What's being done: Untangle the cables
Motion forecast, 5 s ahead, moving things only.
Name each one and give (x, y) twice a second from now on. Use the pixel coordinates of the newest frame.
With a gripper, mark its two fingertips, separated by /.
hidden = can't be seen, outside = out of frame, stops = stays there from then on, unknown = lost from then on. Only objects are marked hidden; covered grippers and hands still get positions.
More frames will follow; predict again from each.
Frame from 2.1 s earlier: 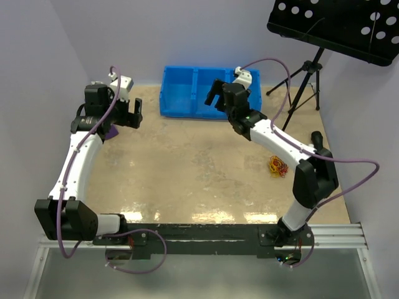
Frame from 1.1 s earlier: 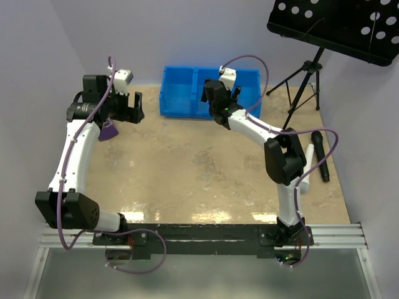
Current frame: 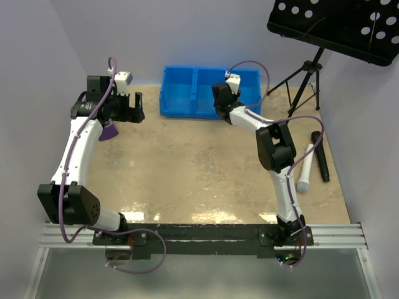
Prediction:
blue three-compartment bin: (210, 92) (208, 102) (197, 120) (195, 124) stops
tangled multicoloured cable bundle: hidden hidden hidden hidden (278, 166) (275, 168) (267, 171) (218, 188) (197, 193) (183, 194) (183, 194)
red cable: hidden hidden hidden hidden (280, 167) (277, 168) (269, 172) (220, 188) (199, 192) (185, 193) (185, 193)
dark purple cable: hidden hidden hidden hidden (279, 166) (276, 167) (268, 171) (218, 187) (197, 191) (183, 192) (183, 192)
yellow cable: hidden hidden hidden hidden (276, 167) (273, 169) (265, 172) (217, 190) (196, 195) (181, 196) (181, 196)
robot's left gripper: (122, 114)/(144, 117) (120, 115)/(142, 119) (119, 118)/(141, 123) (119, 122)/(140, 127) (119, 121)/(141, 127) (119, 121)/(141, 126) (119, 120)/(141, 126) (121, 122)/(142, 129) (132, 135)/(148, 146) (153, 156)/(163, 173) (174, 166)/(178, 183)
robot's right gripper: (222, 101)/(232, 103) (220, 117)/(224, 118) (210, 136)/(215, 136) (217, 127)/(234, 132) (273, 146)/(286, 157) (274, 154)/(282, 161) (269, 163)/(269, 163) (219, 184)/(219, 184) (178, 186)/(183, 185) (182, 185)/(189, 182) (196, 193)/(201, 191)

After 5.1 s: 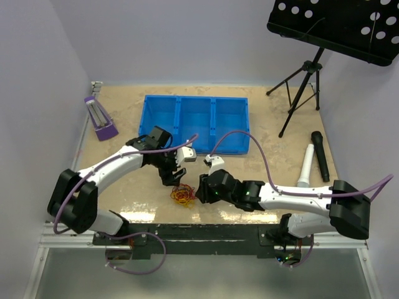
tangled multicoloured cable bundle: (183, 194) (183, 193) (181, 192) (180, 192) (181, 192) (182, 192) (182, 192) (177, 185) (164, 174) (157, 183) (153, 185)
red cable: (185, 193) (185, 191) (183, 191) (182, 190) (183, 191) (184, 191) (184, 191) (182, 184) (190, 166) (218, 155) (206, 176)
dark purple cable: (183, 192) (183, 191) (181, 190) (180, 190) (181, 191) (182, 191) (182, 190) (177, 183) (165, 173) (158, 182) (155, 185)
yellow cable: (181, 196) (181, 195) (180, 195) (179, 194) (180, 195) (181, 195) (181, 195) (176, 188) (165, 178) (157, 186) (153, 188)
robot's left gripper: (176, 171)/(179, 185) (180, 177)/(180, 180) (181, 175)/(181, 176) (182, 175)/(182, 181) (181, 172)/(181, 182) (175, 180)/(174, 190) (178, 184)/(178, 186) (172, 179)/(172, 179) (156, 165)/(156, 166) (143, 178)/(144, 178) (143, 177)/(143, 177)
robot's right gripper: (196, 195)/(202, 193) (194, 199)/(199, 197) (190, 199)/(195, 196) (193, 196)/(193, 196) (197, 198)/(197, 198) (197, 198)/(197, 198) (197, 198)/(197, 198) (201, 191)/(201, 191) (226, 165)/(226, 165) (271, 139)/(271, 139) (296, 122)/(296, 122)

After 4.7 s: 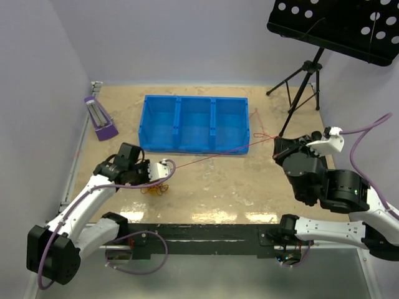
tangled multicoloured cable bundle: (154, 186) (153, 185) (153, 183) (153, 183) (152, 183) (153, 183) (154, 183) (155, 181) (153, 180) (147, 182) (148, 178)
red cable: (236, 148) (180, 200) (178, 201) (181, 205) (181, 205) (182, 204) (183, 201) (184, 200) (203, 184) (254, 144) (238, 135)
dark purple cable: (155, 186) (154, 184) (153, 181) (153, 181) (152, 181) (154, 182) (156, 183) (156, 181) (154, 180) (149, 182) (150, 178)
yellow cable: (154, 188) (153, 188) (152, 185) (152, 185) (151, 185) (152, 186) (153, 185) (154, 184) (151, 183) (146, 184) (147, 180)
robot's left gripper: (144, 177)/(144, 177) (140, 176)/(142, 182) (148, 155)/(152, 168) (139, 154)/(149, 173) (136, 156)/(145, 175) (138, 166)/(143, 183) (150, 179)/(151, 194) (151, 179)/(152, 186) (148, 173)/(148, 173) (141, 180)/(141, 181) (142, 177)/(142, 177)
robot's right gripper: (278, 137)/(278, 137) (319, 116)/(319, 116) (206, 173)/(224, 169) (176, 199)/(188, 183) (161, 203)/(169, 191) (169, 187)/(169, 187) (179, 183)/(179, 183) (179, 185)/(179, 185) (195, 161)/(195, 161) (243, 110)/(243, 110) (240, 92)/(240, 92)

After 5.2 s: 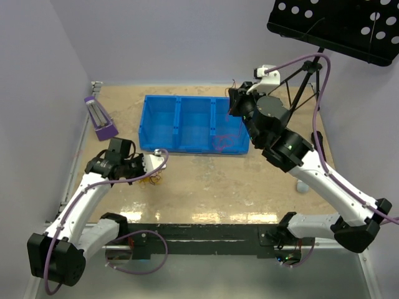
tangled multicoloured cable bundle: (149, 176) (150, 176) (151, 176) (153, 175) (155, 173) (159, 172) (162, 170) (162, 169) (160, 171) (157, 180) (156, 190)
red cable: (228, 132) (232, 122) (227, 130) (226, 135) hidden hidden (228, 137) stops
dark purple cable: (151, 176) (152, 176) (153, 175) (155, 174) (157, 173) (160, 171) (163, 169) (163, 168) (166, 168) (178, 164) (199, 151)
yellow cable: (148, 178) (149, 179) (150, 179) (151, 177) (154, 176) (158, 174) (161, 172) (161, 172) (161, 175) (161, 186) (161, 197)
robot's left gripper: (144, 174)/(144, 174) (145, 174)/(145, 174) (146, 175)/(146, 175) (147, 172)/(147, 172) (149, 171)/(149, 171) (153, 169)/(153, 170) (156, 168)/(156, 168) (157, 169)/(157, 169) (156, 169)/(156, 169) (149, 173)/(149, 173) (140, 181)/(140, 181)
robot's right gripper: (232, 88)/(232, 88) (232, 82)/(232, 82) (230, 92)/(230, 92) (224, 114)/(227, 114) (217, 113)/(230, 115) (190, 163)/(198, 157) (173, 182)/(179, 174) (169, 176)/(173, 171) (176, 168)/(176, 168) (211, 157)/(211, 157) (257, 124)/(257, 124)

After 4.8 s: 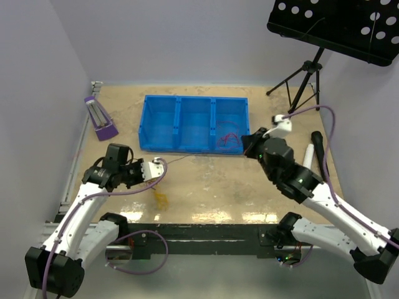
tangled multicoloured cable bundle: (156, 191) (156, 189) (156, 187) (155, 185) (157, 186) (158, 186) stops
dark purple cable: (193, 156) (211, 140) (245, 124) (334, 102) (273, 92) (222, 73) (205, 87) (199, 115) (196, 131) stops
robot's left gripper: (144, 176)/(144, 177) (135, 185)/(136, 186) (134, 187)/(134, 187) (132, 188)/(132, 188) (143, 172)/(143, 173) (144, 178)/(145, 179) (144, 178)/(144, 179) (144, 179)/(144, 180) (144, 178)/(145, 179) (145, 173)/(145, 173) (144, 171)/(145, 172)
robot's right gripper: (243, 137)/(243, 137) (278, 105)/(278, 105) (311, 82)/(311, 82) (357, 59)/(357, 59) (297, 46)/(297, 46) (248, 27)/(248, 27) (219, 34)/(219, 34) (203, 78)/(203, 78) (191, 103)/(200, 103) (188, 129)/(204, 126) (171, 192)/(181, 181)

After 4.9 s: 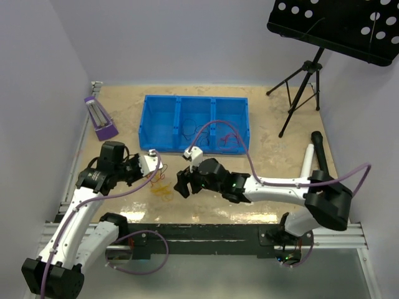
tangled multicoloured cable bundle: (160, 183) (160, 183) (160, 183) (160, 183) (150, 175) hidden (132, 183) stops
yellow cable: (161, 191) (161, 191) (161, 191) (162, 190) (171, 180) (211, 140) (234, 121) (214, 122) (195, 123) (186, 131) (174, 149)
robot's left gripper: (145, 171)/(145, 172) (144, 171)/(144, 172) (143, 171)/(144, 172) (143, 171)/(144, 172) (139, 170)/(140, 171) (122, 173)/(122, 174) (120, 182)/(121, 184) (129, 137)/(141, 161) (154, 138)/(162, 164) (161, 130)/(167, 158) (156, 118)/(166, 147)
robot's right gripper: (175, 187)/(186, 176) (161, 188)/(167, 181) (167, 192)/(173, 186) (169, 189)/(170, 188) (179, 180)/(179, 180) (225, 137)/(225, 137) (248, 116)/(248, 116) (227, 116)/(227, 116) (210, 118)/(210, 118) (199, 124)/(199, 124) (184, 142)/(184, 142)

